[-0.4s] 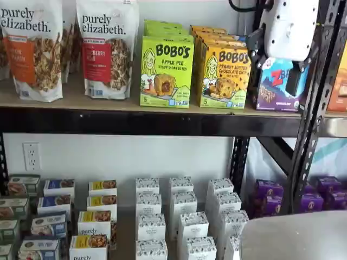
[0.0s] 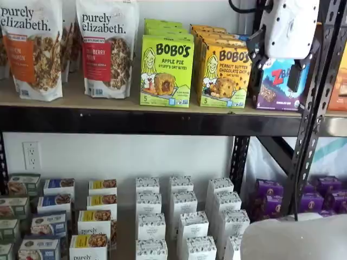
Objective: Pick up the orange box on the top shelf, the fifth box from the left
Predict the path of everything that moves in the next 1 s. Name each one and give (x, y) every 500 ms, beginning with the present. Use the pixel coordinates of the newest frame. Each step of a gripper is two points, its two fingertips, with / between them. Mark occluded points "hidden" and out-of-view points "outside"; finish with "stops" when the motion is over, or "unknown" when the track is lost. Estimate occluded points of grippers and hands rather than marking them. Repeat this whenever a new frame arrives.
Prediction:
robot gripper: (252, 89)/(294, 92) (250, 90)/(290, 92) (237, 80)/(272, 82)

